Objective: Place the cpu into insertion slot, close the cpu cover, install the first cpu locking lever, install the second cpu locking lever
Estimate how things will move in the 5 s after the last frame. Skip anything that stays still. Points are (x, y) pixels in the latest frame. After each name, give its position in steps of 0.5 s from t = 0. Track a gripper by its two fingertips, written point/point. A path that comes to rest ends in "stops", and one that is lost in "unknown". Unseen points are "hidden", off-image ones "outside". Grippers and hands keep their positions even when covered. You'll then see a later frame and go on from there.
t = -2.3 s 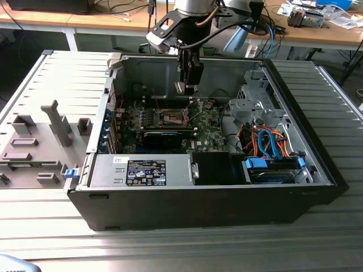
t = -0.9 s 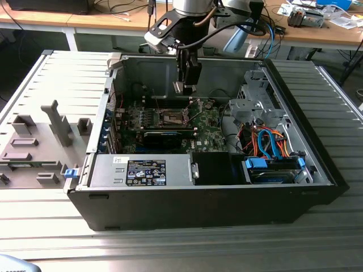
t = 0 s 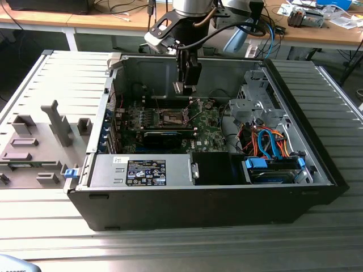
silver CPU chip: (184, 88) (184, 88) (184, 89) (184, 89) (184, 91) (184, 92) (184, 93) (183, 94) (183, 96) (183, 98) (183, 100)
gripper: (186, 96)/(183, 85) (186, 96)/(183, 85) (186, 96)/(183, 86) (186, 97)/(183, 86) (186, 98)/(183, 87) (186, 98)/(183, 88) (186, 99)/(182, 88) (186, 102)/(182, 91) (186, 102)/(182, 91) (186, 104)/(182, 93) (185, 107)/(182, 96)

